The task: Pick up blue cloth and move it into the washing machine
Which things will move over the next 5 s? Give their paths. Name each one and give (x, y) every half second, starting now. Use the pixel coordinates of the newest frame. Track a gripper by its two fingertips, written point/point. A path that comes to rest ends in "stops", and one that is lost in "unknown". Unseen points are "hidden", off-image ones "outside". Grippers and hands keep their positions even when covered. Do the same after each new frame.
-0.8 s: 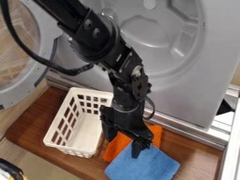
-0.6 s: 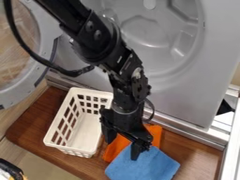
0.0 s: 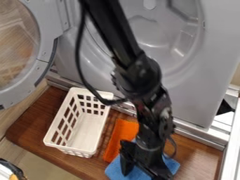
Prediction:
blue cloth: (143, 168) (143, 168) (141, 168) (136, 154) (124, 112) (129, 69) (143, 52) (140, 49) (140, 53) (140, 57) (140, 58)
black robot gripper: (125, 175)/(152, 179) (133, 179)/(150, 179) (134, 179)/(144, 179) (125, 165)/(134, 169) (111, 124)/(121, 129) (118, 80)/(127, 84) (140, 59)/(148, 62) (134, 60)/(150, 63) (131, 63)/(154, 69) (127, 65)/(153, 73) (114, 101)/(141, 115)

